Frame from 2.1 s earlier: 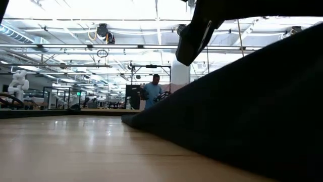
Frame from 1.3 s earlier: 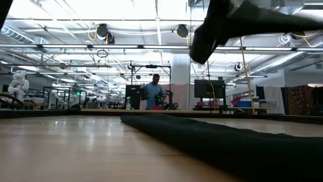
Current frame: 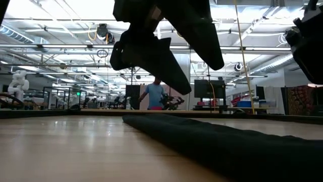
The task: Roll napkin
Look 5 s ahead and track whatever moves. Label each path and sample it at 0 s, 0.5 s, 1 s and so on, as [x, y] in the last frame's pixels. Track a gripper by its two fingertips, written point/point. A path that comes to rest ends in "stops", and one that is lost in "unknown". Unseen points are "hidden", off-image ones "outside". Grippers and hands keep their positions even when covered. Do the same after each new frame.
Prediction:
black cloth napkin: [242, 145] [243, 143] [245, 138] [235, 133] [229, 130] [224, 128] [222, 127] [220, 127] [227, 122] [237, 115] [226, 111]
robot's left gripper: [188, 90]/[217, 66] [157, 92]/[176, 76] [149, 91]/[165, 75] [156, 92]/[161, 89] [156, 127]/[159, 125] [147, 106]/[149, 101] [172, 99]/[174, 93] [125, 127]/[125, 124] [108, 133]/[100, 134] [115, 112]/[110, 113] [146, 61]/[152, 52]
robot's right gripper: outside outside outside outside outside outside outside outside outside [237, 70]/[237, 70] [184, 59]/[184, 59]

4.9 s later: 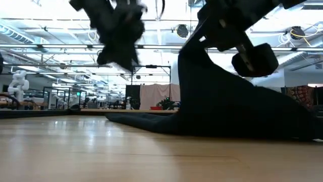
black cloth napkin: [225, 110] [232, 123] [235, 127] [226, 127] [223, 128] [235, 131] [255, 137] stops
robot's left gripper: [134, 74]/[139, 67] [159, 73]/[172, 58] [180, 105]/[194, 92] [169, 126]/[182, 119] [158, 127]/[168, 122] [140, 126]/[147, 126] [152, 118]/[158, 118] [180, 53]/[188, 43] outside [291, 67]/outside [301, 110]/outside
robot's right gripper: [181, 61]/[181, 61] [247, 90]/[247, 90] [300, 116]/[300, 116] [322, 109]/outside [297, 121]/[299, 122] outside [313, 150]/[314, 150] outside outside outside outside

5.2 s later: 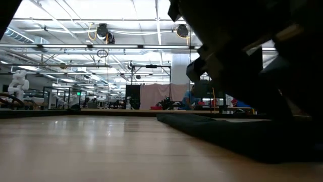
black cloth napkin: [255, 138] [252, 117] [260, 101] [264, 100] [267, 99] [270, 98] [270, 96] [272, 98] [273, 104] [273, 111] [272, 117]
robot's left gripper: [289, 115]/outside [305, 66]/[306, 66] [288, 18]/[289, 17] outside outside outside outside outside outside outside outside
robot's right gripper: outside outside [293, 107]/[293, 107] [262, 148]/[262, 148] [278, 128]/[278, 128] outside outside outside outside outside outside

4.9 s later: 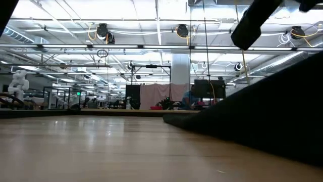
black cloth napkin: [273, 116] [271, 118] [269, 123] [264, 133] [260, 138] [260, 138] [260, 138] [259, 138] [259, 138] [262, 135] [269, 132]
robot's left gripper: outside outside outside outside [314, 53]/outside [260, 57]/[294, 34] [207, 21]/outside [210, 9]/outside outside [162, 12]/outside [200, 55]/[217, 41]
robot's right gripper: outside outside outside outside outside outside [254, 97]/[254, 97] [240, 110]/[247, 118] [229, 131]/[235, 136] [233, 120]/[233, 120] [252, 113]/[252, 113]

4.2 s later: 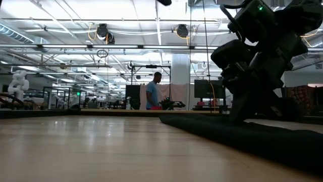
black cloth napkin: [258, 138] [265, 134] [271, 130] [278, 127] [279, 126] [280, 126] stops
robot's left gripper: [168, 3]/outside [168, 15]/outside [204, 79]/[216, 72] [226, 75]/[235, 69] [276, 82]/[288, 75] [261, 109]/[271, 106] [253, 41]/[262, 31] [233, 65]/[240, 58] [268, 75]/[275, 68] [288, 122]/[297, 119] [233, 93]/[235, 92]
robot's right gripper: [231, 130]/[232, 130] [236, 114]/[236, 114] [261, 112]/[262, 112] [286, 123]/[286, 123] [286, 127]/[286, 127] [299, 120]/[305, 122] [293, 98]/[304, 104] [299, 135]/[299, 135] [297, 106]/[297, 106] [294, 77]/[295, 78] [276, 101]/[277, 101]

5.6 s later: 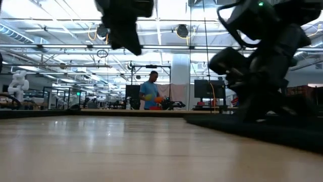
black cloth napkin: [267, 129] [192, 143] [189, 142] [189, 142] [189, 142] [189, 142] [189, 142] [189, 142] [189, 142] [186, 140] [186, 140]
robot's left gripper: [140, 55]/[140, 54] [124, 57]/[124, 57] [100, 59]/[100, 58] [79, 21]/[77, 16] [76, 29]/[70, 17] [98, 43]/[88, 37] [107, 48]/[98, 47] [100, 15]/[52, 8] [138, 54]/[84, 89] [155, 74]/[104, 111] [143, 105]/[99, 139]
robot's right gripper: [248, 149]/[248, 149] [167, 129]/[167, 129] [158, 76]/[158, 76] [223, 24]/[223, 24] [243, 10]/[243, 10] [217, 35]/[217, 35] [193, 93]/[193, 93] [196, 65]/[193, 65] outside/[288, 13] outside outside

